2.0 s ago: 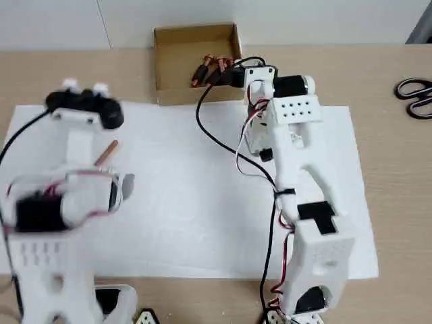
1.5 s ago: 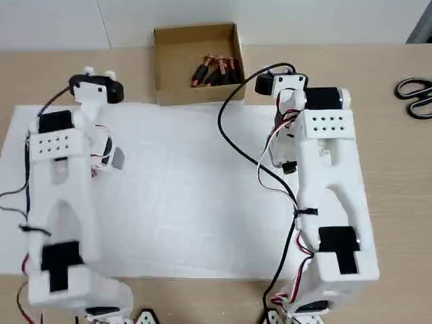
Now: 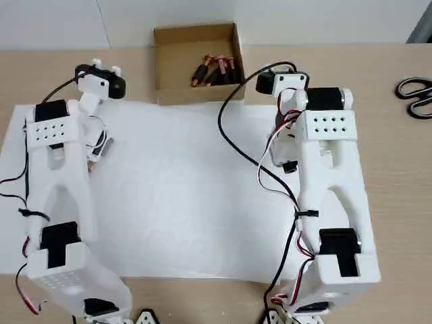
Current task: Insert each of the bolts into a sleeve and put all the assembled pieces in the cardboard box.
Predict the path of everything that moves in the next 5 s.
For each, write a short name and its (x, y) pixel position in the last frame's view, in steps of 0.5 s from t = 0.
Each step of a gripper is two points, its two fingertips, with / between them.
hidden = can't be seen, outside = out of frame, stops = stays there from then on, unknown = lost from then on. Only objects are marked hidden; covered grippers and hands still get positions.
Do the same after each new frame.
copper bolt: (101, 155) (99, 154) (101, 154) (112, 156) (130, 145) (143, 153) (155, 160) (168, 168) stops
left gripper: (90, 148)/(108, 157) (92, 150)/(104, 158) (96, 153)/(103, 160) (107, 154)/(115, 161) (123, 147)/(131, 155) (119, 135)/(133, 142) (114, 122)/(135, 129) (110, 110)/(136, 116) (118, 133)/(146, 126) (136, 167)/(161, 150) (142, 179)/(163, 160)

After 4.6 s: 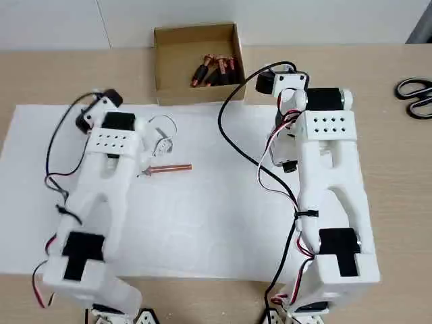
copper bolt: (168, 168) (168, 168) (168, 168) (166, 175) (161, 176) (154, 163) (145, 145) (158, 130) (190, 122) (213, 134) (217, 141)
black sleeve: (289, 163) (289, 163) (289, 163) (289, 163) (289, 163) hidden hidden (266, 164) (253, 175) (242, 183) (240, 185)
white paper sheet: (199, 190) (199, 190) (199, 190) (204, 194) (209, 200) stops
left gripper: (140, 175)/(164, 155) (143, 180)/(163, 161) (145, 184)/(163, 163) (150, 179)/(161, 167) (152, 169)/(160, 164) (146, 148)/(156, 145) (138, 121)/(149, 120) (153, 110)/(164, 110) (186, 109)/(198, 110) (209, 124)/(222, 126) (213, 132)/(226, 134)
right gripper: (281, 163)/(296, 161) (281, 163)/(296, 161) (281, 163)/(296, 161) (281, 163)/(296, 161) (281, 163)/(296, 161) (278, 162)/(294, 158) (273, 161)/(291, 154) (262, 163)/(280, 157) (243, 176)/(260, 172) (232, 185)/(249, 180) (229, 187)/(246, 181)

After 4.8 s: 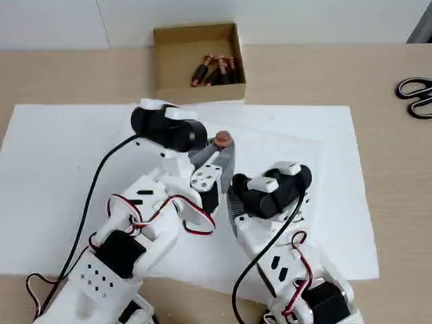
copper bolt: (222, 148) (214, 135) (222, 139) (227, 144) (231, 150) (229, 162) (229, 171) (230, 178) (231, 185) (243, 147) hidden
black sleeve: (240, 184) (238, 185) (236, 187) (237, 189) (236, 190) (233, 191) (232, 191) (232, 191) (232, 191) (244, 150) (236, 62)
left gripper: (218, 140)/(231, 142) (210, 126)/(224, 128) (218, 130)/(232, 132) (222, 134)/(237, 137) (226, 140)/(241, 143) (224, 153)/(238, 156) (204, 158)/(224, 163) (173, 158)/(201, 165) (141, 157)/(178, 167) (111, 166)/(151, 174) (102, 179)/(141, 185)
right gripper: (230, 187)/(247, 181) (227, 188)/(245, 182) (225, 190)/(243, 184) (226, 190)/(243, 184) (226, 190)/(243, 185) (223, 190)/(241, 185) (222, 189)/(240, 186) (222, 189)/(240, 186) (221, 189)/(240, 186) (233, 149)/(251, 145) (228, 63)/(243, 58)

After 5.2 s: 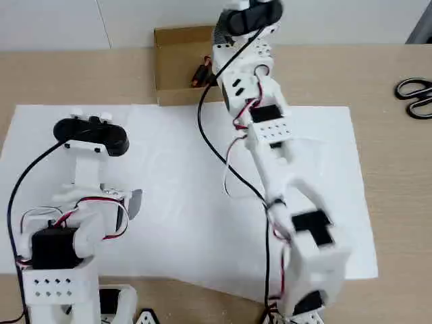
black sleeve: (225, 22) (212, 55) (212, 65) (213, 78) stops
left gripper: (103, 184)/(142, 190) (103, 184)/(142, 190) (101, 181)/(140, 187) (85, 175)/(129, 180) (71, 193)/(118, 195) (114, 186)/(136, 187) (115, 202)/(147, 203) (119, 211)/(151, 214) stops
right gripper: (219, 22)/(232, 18) (206, 58)/(219, 53) (208, 51)/(227, 46) (234, 21)/(263, 17) (276, 107)/(317, 98) (281, 164)/(302, 162) (280, 193)/(294, 192) (277, 205)/(290, 203) stops

